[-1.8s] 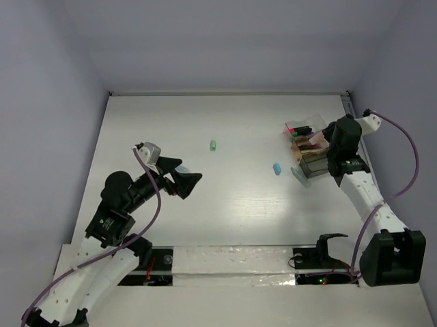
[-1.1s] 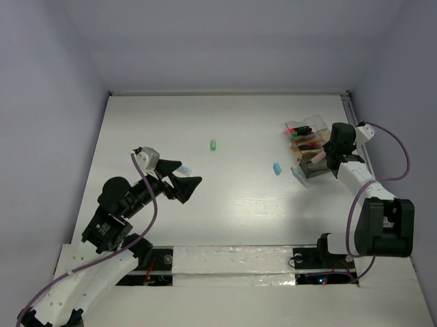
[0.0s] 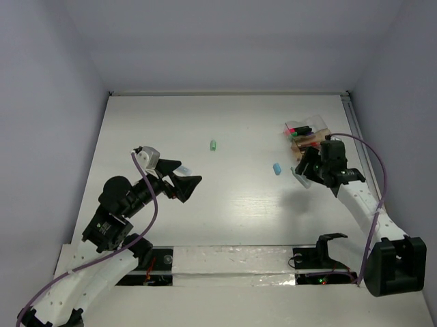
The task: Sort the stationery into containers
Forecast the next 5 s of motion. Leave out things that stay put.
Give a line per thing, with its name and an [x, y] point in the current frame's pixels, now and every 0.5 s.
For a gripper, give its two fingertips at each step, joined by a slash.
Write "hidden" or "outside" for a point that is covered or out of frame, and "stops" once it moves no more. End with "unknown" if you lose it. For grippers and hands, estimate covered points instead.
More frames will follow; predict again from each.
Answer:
green highlighter body: [300, 177] [300, 177] [301, 177] [302, 177] hidden hidden hidden [286, 169] [270, 154] [219, 151] [193, 150]
left gripper: [181, 162]/[202, 177] [182, 162]/[202, 177] [182, 162]/[202, 177] [182, 162]/[202, 177] [182, 161]/[203, 175] [183, 161]/[204, 175] [183, 161]/[203, 173] [184, 160]/[202, 172] [192, 164]/[207, 173] [187, 154]/[206, 169] [181, 150]/[200, 165]
right gripper: [295, 172]/[311, 180] [292, 176]/[306, 181] [290, 178]/[304, 181] [281, 179]/[294, 181] [275, 178]/[285, 179] [280, 175]/[288, 176] [282, 172]/[290, 172] [281, 167]/[289, 167] [267, 151]/[272, 155] [215, 151]/[221, 155] [189, 152]/[195, 155]

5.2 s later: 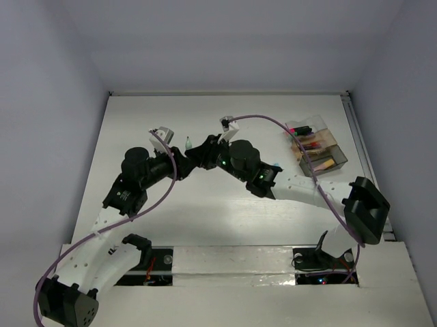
green highlighter body: [189, 151] [187, 149] [186, 148] [185, 148] [185, 148] [186, 148] [195, 150] [200, 152] [200, 154] stops
green highlighter cap: hidden hidden hidden [213, 145] [213, 145] [212, 145] [214, 134] [212, 129] [206, 131] [201, 133] [199, 133]
left gripper: [179, 150]/[197, 163] [189, 159]/[193, 163] [190, 159]/[193, 162] [190, 159]/[193, 162] [191, 159]/[193, 162] [191, 159]/[193, 162] [201, 161]/[203, 165] [206, 163]/[208, 168] [206, 164]/[208, 169] stops
right gripper: [185, 153]/[191, 156] [189, 155]/[211, 170] [200, 150]/[218, 159] [211, 146]/[225, 149] [210, 145]/[221, 147] [209, 144]/[217, 146] [212, 132]/[216, 135] [211, 128]/[214, 130] [206, 131]/[209, 130] [201, 133]/[205, 129] [200, 135]/[203, 130]

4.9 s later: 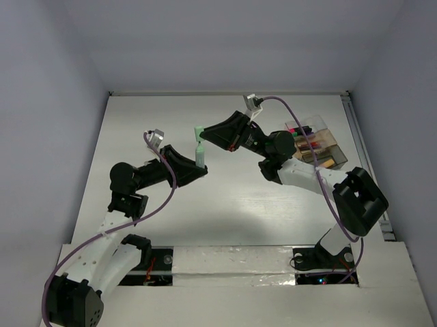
green highlighter body: [200, 157] [199, 157] [197, 155] [196, 155] [197, 158] [199, 162] [201, 174] [233, 152] [295, 141] [322, 155] [318, 162]
green highlighter cap: [199, 134] [198, 132] [195, 137] [195, 142] [197, 145] [199, 148] [201, 158] [236, 137] [302, 134] [330, 150] [326, 157]
left gripper: [206, 166]/[208, 172] [206, 166]/[208, 172] [204, 165]/[206, 171] [203, 165]/[205, 171] [204, 168]/[206, 174] [206, 171]/[207, 177] [205, 165]/[207, 173] [196, 161]/[205, 172] [188, 165]/[205, 178] [184, 169]/[204, 183] [182, 168]/[202, 180]
right gripper: [200, 135]/[203, 130] [199, 134]/[203, 128] [195, 139]/[200, 134] [195, 144]/[199, 138] [197, 147]/[201, 142] [199, 150]/[203, 145] [201, 160]/[205, 155] [235, 138]/[240, 137] [299, 134]/[304, 131] [327, 149]/[332, 152] [321, 149]/[329, 160]

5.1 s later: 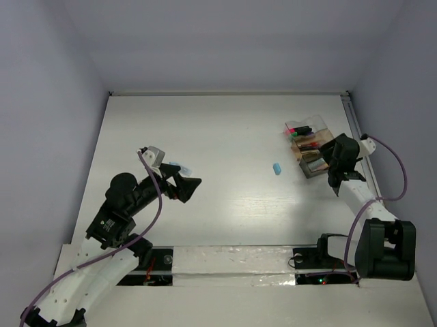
blue highlighter body: [180, 168] [180, 168] [180, 168] [181, 168] [184, 165] [204, 137] [206, 148] [203, 150] [203, 152] [206, 157] [209, 163]
left gripper: [181, 168]/[201, 180] [160, 159]/[185, 165] [150, 154]/[170, 155] [150, 153]/[169, 154] [154, 152]/[176, 155] [171, 156]/[200, 167] [181, 153]/[211, 164] [182, 149]/[209, 159] [193, 153]/[209, 161] [208, 163]/[212, 167] [213, 169]/[216, 173]
right gripper: [319, 149]/[328, 162] [238, 128]/[249, 140] [173, 160]/[184, 165] [171, 166]/[181, 174] [179, 162]/[187, 171] [198, 134]/[206, 139] [200, 145]/[207, 149] [196, 147]/[204, 150] [197, 149]/[205, 152] [226, 150]/[236, 157] [259, 153]/[270, 164]

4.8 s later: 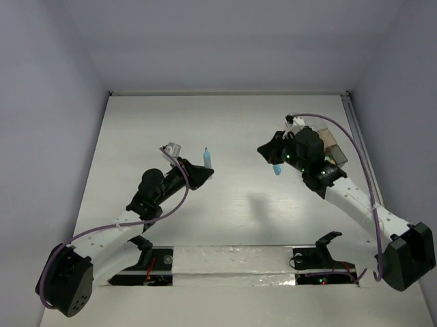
blue highlighter body: [208, 162] [212, 165] [215, 167] [217, 169] [216, 168] [215, 167] [216, 168] [216, 168] [219, 171] [223, 173] [225, 178]
blue highlighter cap: [277, 169] [277, 169] [277, 168] [272, 163] [264, 157] [262, 158] [261, 158] [259, 159] [247, 149] [235, 138] [221, 144]
left gripper: [211, 168]/[214, 172] [214, 171]/[218, 174] [218, 173]/[221, 176] [220, 174]/[223, 177] [219, 173]/[222, 177] [218, 173]/[221, 176] [218, 173]/[221, 176] [218, 174]/[221, 177] [222, 177]/[225, 180] [226, 180]/[228, 184] [229, 185]/[230, 189]
right gripper: [257, 149]/[268, 162] [260, 157]/[272, 165] [263, 164]/[276, 168] [262, 163]/[275, 164] [255, 156]/[267, 157] [254, 156]/[264, 157] [256, 157]/[264, 159] [255, 156]/[262, 159] [244, 145]/[250, 148] [234, 134]/[237, 137] [219, 140]/[223, 139]

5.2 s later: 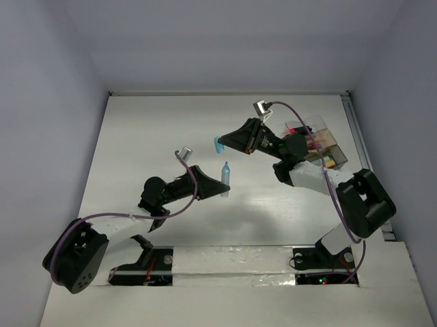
blue highlighter body: [225, 179] [221, 174] [221, 174] [221, 174] [221, 174] [221, 174] [224, 170] [222, 174] [220, 180] [205, 181] [181, 180]
blue highlighter cap: [219, 144] [216, 149] [215, 150] [217, 148] [217, 148] [218, 149] [219, 150] [219, 154] [218, 160] [195, 165] [161, 170]
left gripper: [229, 185]/[230, 189] [225, 179]/[227, 185] [225, 179]/[226, 185] [225, 179]/[226, 185] [225, 179]/[226, 185] [225, 178]/[226, 184] [229, 174]/[230, 180] [227, 179]/[227, 185] [225, 185]/[225, 192] [215, 183]/[214, 192] [196, 178]/[195, 189]
right gripper: [218, 141]/[221, 138] [215, 146]/[218, 142] [215, 146]/[218, 142] [216, 145]/[219, 141] [216, 145]/[220, 140] [218, 146]/[221, 142] [218, 147]/[222, 142] [219, 152]/[221, 145] [218, 158]/[220, 151] [216, 176]/[217, 172] [215, 204]/[218, 206]

